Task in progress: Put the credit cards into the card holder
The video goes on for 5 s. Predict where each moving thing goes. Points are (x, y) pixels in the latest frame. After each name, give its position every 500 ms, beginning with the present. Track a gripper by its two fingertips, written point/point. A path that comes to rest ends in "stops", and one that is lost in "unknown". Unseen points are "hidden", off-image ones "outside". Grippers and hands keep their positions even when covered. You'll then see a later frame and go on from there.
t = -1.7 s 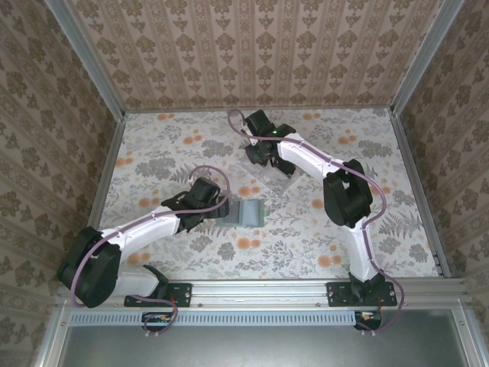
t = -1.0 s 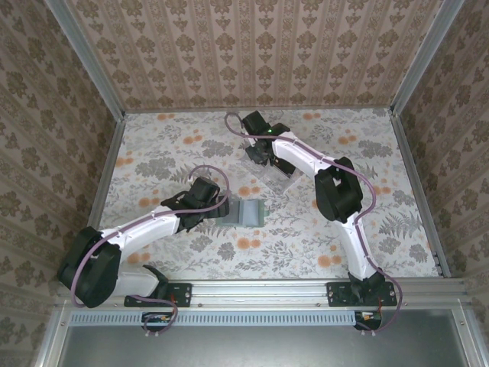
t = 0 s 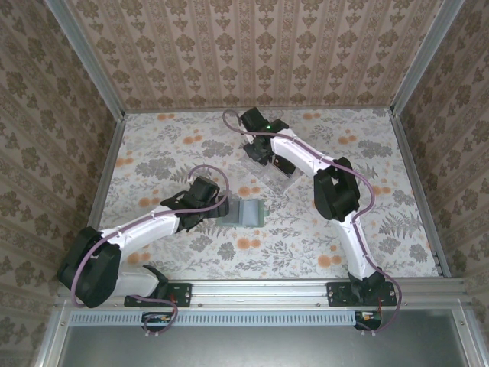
black credit card: (257, 156) (257, 156) (255, 156) (253, 155) (252, 154) (252, 157) (251, 155) (251, 154) (252, 159) (254, 163) (253, 177)
robot's right gripper: (256, 153)/(262, 149) (258, 152)/(264, 149) (259, 152)/(261, 151) (259, 157)/(261, 155) (256, 152)/(260, 150) (258, 156)/(260, 155) (257, 154)/(259, 152) (257, 153)/(258, 152) (256, 151)/(257, 151) (252, 152)/(252, 152) (257, 199)/(257, 199)

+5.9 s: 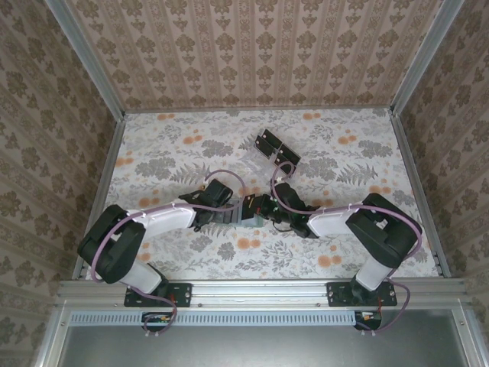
black credit card: (248, 206) (246, 208) (244, 209) (243, 209) (242, 210) (238, 210) (237, 210) (236, 210) (235, 210) (233, 210) (227, 210)
robot's left gripper: (199, 207)/(224, 211) (197, 207)/(223, 211) (197, 208)/(223, 211) (197, 208)/(223, 211) (197, 208)/(223, 211) (197, 208)/(223, 211) (189, 206)/(216, 207) (183, 206)/(210, 204) (182, 212)/(208, 212) stops
robot's right gripper: (251, 203)/(251, 204) (249, 204)/(249, 204) (247, 206)/(247, 207) (246, 206)/(246, 206) (244, 208)/(245, 208) (240, 207)/(240, 207) (231, 200)/(243, 204) (241, 204)/(248, 205) (246, 207)/(248, 207) (242, 208)/(244, 208) (234, 209)/(236, 208)

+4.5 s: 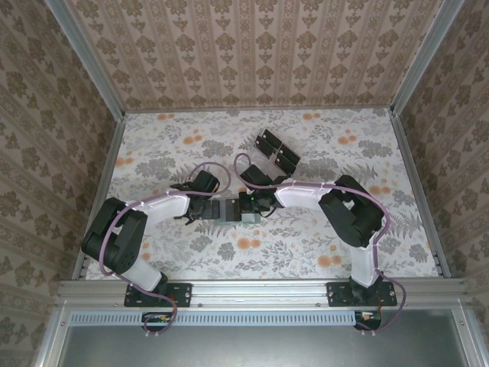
black credit card: (233, 210) (227, 210) (224, 210) (223, 210) (222, 210) (221, 211) (222, 212) hidden hidden hidden hidden
robot's left gripper: (184, 212)/(211, 212) (185, 212)/(211, 212) (180, 210)/(207, 208) (182, 201)/(208, 196) (196, 202)/(219, 196) (207, 203)/(228, 198) (215, 198)/(235, 193) (238, 198)/(258, 195) (237, 198)/(257, 194) (228, 190)/(248, 185) (213, 187)/(234, 178)
robot's right gripper: (242, 208)/(244, 208) (234, 209)/(236, 208) (232, 208)/(239, 208) (244, 196)/(258, 196) (260, 202)/(261, 202) (263, 207)/(263, 207) (260, 206)/(261, 206) (260, 204)/(264, 204) (271, 196)/(275, 196) (250, 208)/(251, 208) (237, 205)/(237, 205)

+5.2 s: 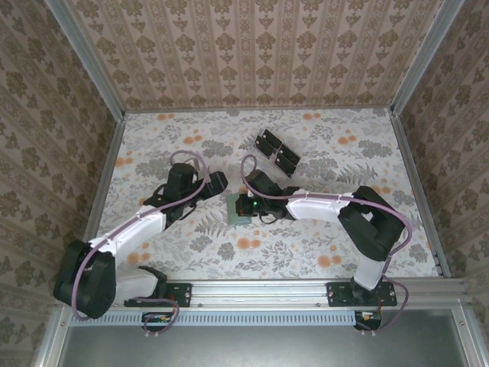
robot's left gripper: (202, 188)/(223, 179) (199, 212)/(223, 208) (207, 218)/(231, 217) stops
robot's right gripper: (238, 207)/(238, 207) (240, 212)/(240, 212) (239, 212)/(239, 212) (239, 211)/(239, 211) (241, 208)/(242, 208) (245, 187)/(253, 188) (256, 199)/(262, 199) (258, 201)/(260, 201) stops

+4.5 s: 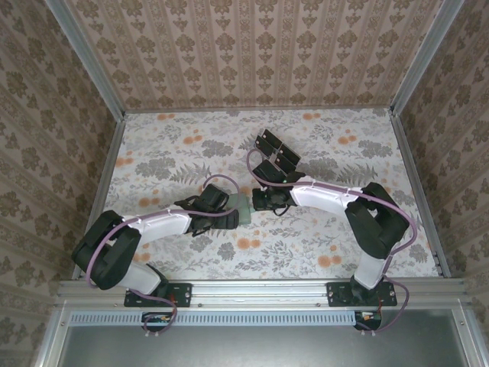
robot's left gripper: (207, 218)/(232, 219) (207, 218)/(232, 219) (207, 218)/(232, 219) (207, 218)/(232, 219) (207, 218)/(232, 219) (207, 217)/(232, 218) (198, 201)/(222, 196) (203, 204)/(227, 200) stops
robot's right gripper: (257, 204)/(261, 204) (257, 203)/(260, 203) (257, 204)/(259, 204) (255, 204)/(256, 204) (245, 200)/(245, 200) (239, 205)/(239, 205) (239, 206)/(240, 206) (239, 206)/(240, 206) (238, 203)/(238, 203) (236, 205)/(237, 205) (237, 208)/(238, 208)

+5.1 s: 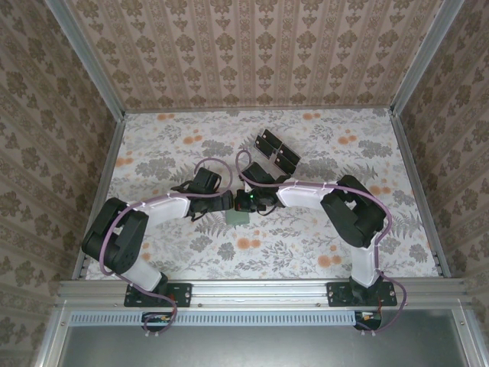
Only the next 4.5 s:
robot's left gripper: (203, 204)/(228, 201) (203, 204)/(228, 201) (203, 204)/(228, 201) (203, 204)/(228, 202) (204, 203)/(229, 201) (202, 176)/(228, 175) (171, 148)/(201, 149) (135, 164)/(165, 161) (144, 176)/(172, 176) (149, 174)/(175, 175)
robot's right gripper: (237, 207)/(237, 207) (237, 207)/(238, 207) (239, 207)/(239, 208) (238, 206)/(238, 206) (232, 196)/(246, 198) (264, 172)/(287, 176) (332, 149)/(359, 160) (352, 162)/(378, 175) (347, 168)/(374, 177) (336, 171)/(362, 175)

